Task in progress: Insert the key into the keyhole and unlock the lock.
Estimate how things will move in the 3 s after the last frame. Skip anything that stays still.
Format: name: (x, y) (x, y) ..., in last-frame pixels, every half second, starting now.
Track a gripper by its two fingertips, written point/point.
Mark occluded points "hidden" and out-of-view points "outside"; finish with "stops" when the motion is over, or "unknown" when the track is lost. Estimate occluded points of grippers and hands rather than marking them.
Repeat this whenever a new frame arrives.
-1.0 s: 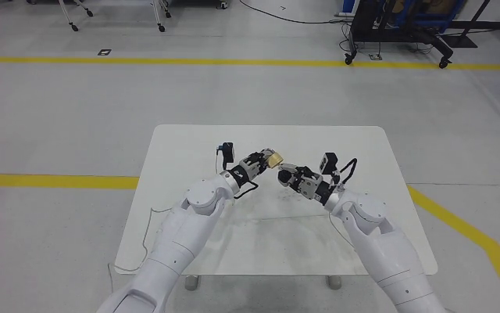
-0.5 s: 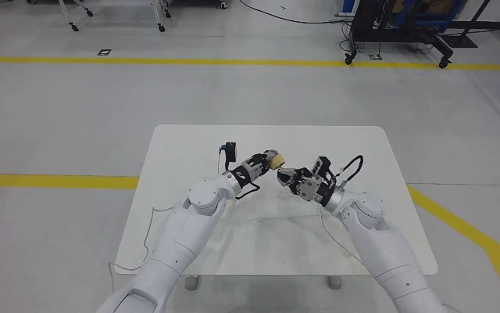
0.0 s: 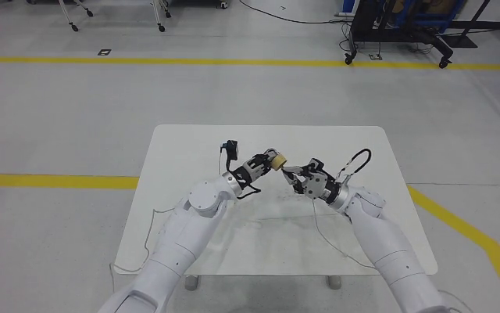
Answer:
brass padlock: (276, 160) (274, 161) (279, 176) (283, 189) stops
small silver key: (283, 168) (279, 170) (283, 185) (289, 196) stops
robot's left gripper: (280, 151)/(280, 151) (274, 148)/(274, 148) (282, 168)/(282, 167) (279, 187)/(284, 181) (265, 161)/(280, 134) (239, 122)/(271, 103) (194, 100)/(248, 95)
robot's right gripper: (281, 167)/(281, 168) (289, 160)/(283, 172) (351, 142)/(323, 175) (359, 143)/(329, 175) (359, 143)/(329, 175) (359, 143)/(329, 175) (411, 116)/(371, 138)

